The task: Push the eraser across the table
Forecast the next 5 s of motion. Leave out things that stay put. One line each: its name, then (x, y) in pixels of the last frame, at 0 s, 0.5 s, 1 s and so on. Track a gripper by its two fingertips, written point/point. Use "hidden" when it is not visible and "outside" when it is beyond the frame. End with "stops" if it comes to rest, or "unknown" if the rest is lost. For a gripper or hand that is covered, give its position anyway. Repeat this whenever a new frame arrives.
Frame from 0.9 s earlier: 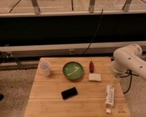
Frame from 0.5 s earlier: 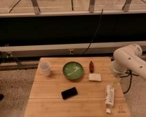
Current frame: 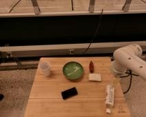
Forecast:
robot's right gripper: (113, 84)/(109, 68) (113, 84)/(109, 68) (110, 85)/(106, 69) (104, 89)/(98, 73) (100, 91)/(94, 75) (98, 93)/(91, 78) (96, 93)/(89, 78) (94, 92)/(89, 80) (91, 88)/(89, 85) (86, 88)/(86, 86) (81, 88)/(81, 87)

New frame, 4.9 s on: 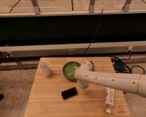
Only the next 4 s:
black rectangular eraser: (69, 93) (69, 93) (69, 93) (69, 93) (68, 93) (67, 93) (66, 92) stops
robot's right gripper: (82, 88)/(82, 87) (79, 89)/(79, 87) (73, 89)/(72, 88) (73, 91)/(72, 90) (70, 91)/(69, 90) (68, 91)/(68, 90) (67, 91)/(66, 90) stops

